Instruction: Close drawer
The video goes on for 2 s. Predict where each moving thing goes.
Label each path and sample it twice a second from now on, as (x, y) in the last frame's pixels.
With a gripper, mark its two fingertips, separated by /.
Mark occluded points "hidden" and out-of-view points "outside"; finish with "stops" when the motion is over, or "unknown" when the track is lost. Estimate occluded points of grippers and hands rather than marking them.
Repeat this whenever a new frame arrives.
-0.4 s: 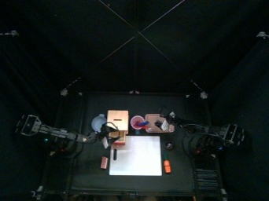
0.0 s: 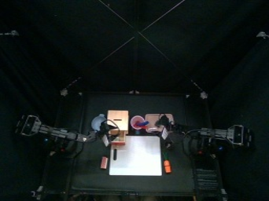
wooden drawer with red front: (117, 137) (117, 137) (117, 137) (117, 134) (117, 131)
left gripper: (119, 135)/(118, 128) (112, 123)/(115, 112) (119, 112)/(117, 108) (119, 113)/(117, 109) (119, 113)/(118, 110)
right gripper: (155, 124)/(152, 132) (137, 139)/(137, 147) (125, 146)/(124, 148) (119, 141)/(117, 144) (112, 137)/(111, 139)

